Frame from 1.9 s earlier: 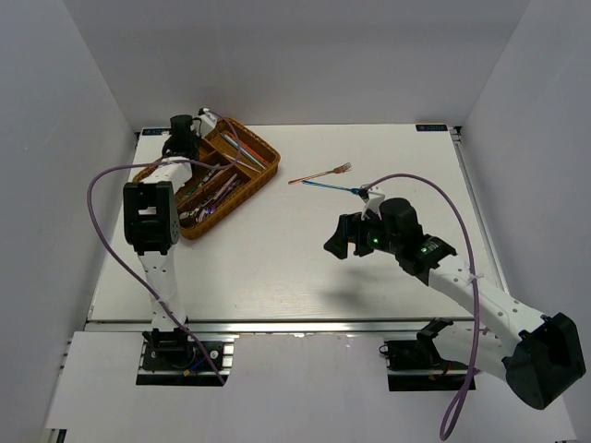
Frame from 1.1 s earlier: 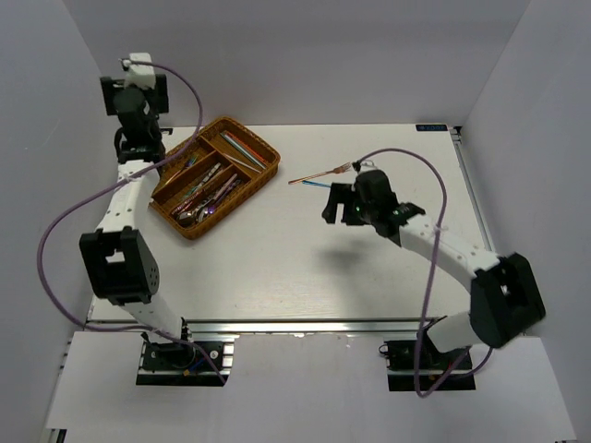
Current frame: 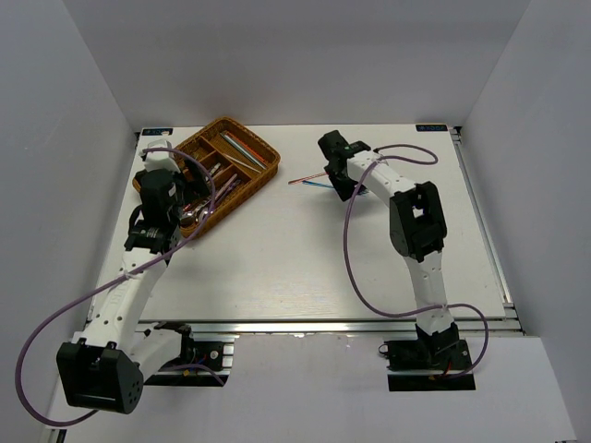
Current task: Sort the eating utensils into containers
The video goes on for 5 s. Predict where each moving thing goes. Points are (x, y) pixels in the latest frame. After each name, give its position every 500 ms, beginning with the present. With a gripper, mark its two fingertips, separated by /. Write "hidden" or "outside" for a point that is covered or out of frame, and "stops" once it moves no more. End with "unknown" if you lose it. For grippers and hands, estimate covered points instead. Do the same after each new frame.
blue fork: (335, 187) (337, 186) (341, 189) (356, 198) (358, 217) (317, 243) (282, 230) (269, 235) (247, 202) (174, 142) (166, 146)
robot's left gripper: (170, 182)/(201, 174) (174, 181)/(205, 173) (174, 181)/(205, 173) (174, 181)/(204, 173) (178, 183)/(209, 176) (231, 180)/(253, 175) (246, 196)/(261, 191) (259, 201)/(262, 200) (241, 175)/(241, 175) (160, 109)/(160, 109) (160, 126)/(160, 126)
robot's right gripper: (336, 179)/(346, 196) (345, 177)/(352, 190) (353, 189)/(355, 191) (367, 195)/(371, 199) (369, 209)/(369, 209) (313, 229)/(313, 229) (269, 216)/(269, 216) (259, 216)/(259, 216) (277, 224)/(297, 221) (331, 227)/(351, 224) (328, 233)/(345, 228)

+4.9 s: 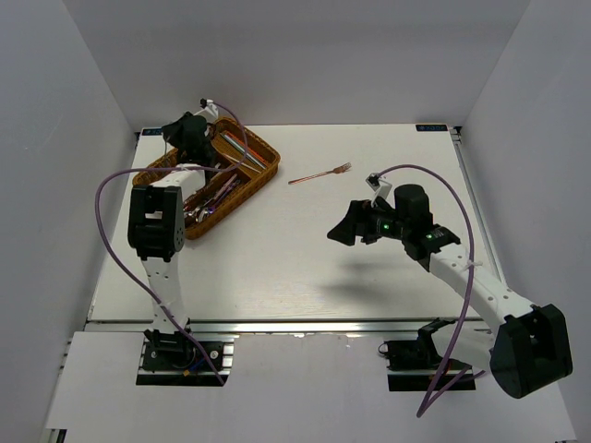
blue fork: (166, 146) (167, 146) (154, 143) hidden (176, 173) hidden hidden (176, 173) stops
copper fork: (320, 174) (320, 174) (320, 174) (320, 174) (320, 174) (320, 174) (320, 174) (321, 176) (329, 188) (237, 145) (183, 158)
robot's left gripper: (162, 128)/(162, 128) (166, 122)/(166, 122) (161, 123)/(161, 123) (149, 122)/(173, 135) (118, 98)/(153, 84) (266, 119)/(291, 129) (310, 168)/(324, 181) (322, 172)/(329, 180) (334, 192)/(334, 192) (244, 114)/(244, 114) (185, 162)/(185, 162)
robot's right gripper: (328, 233)/(346, 229) (326, 234)/(344, 230) (326, 233)/(344, 229) (330, 228)/(349, 225) (310, 176)/(333, 187) (365, 217)/(390, 231) (371, 237)/(398, 241) (372, 243)/(399, 245) (374, 243)/(401, 245) (370, 245)/(396, 244) (365, 251)/(389, 248)

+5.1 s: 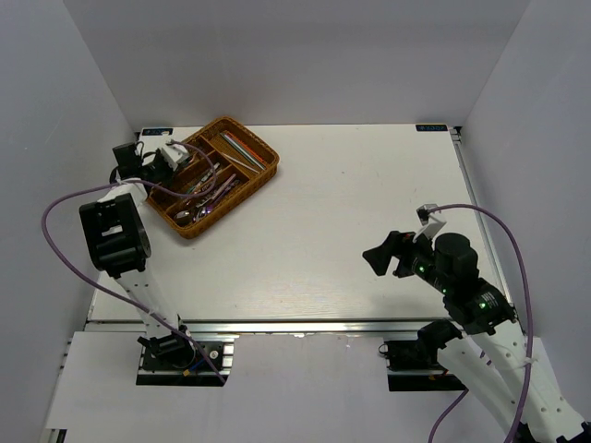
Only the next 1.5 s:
robot's left gripper: (184, 166)/(184, 166) (175, 161)/(178, 165) (163, 138)/(186, 152) (112, 129)/(141, 114)
robot's right gripper: (364, 253)/(388, 249) (359, 256)/(384, 254) (358, 254)/(382, 252) (385, 210)/(418, 211)

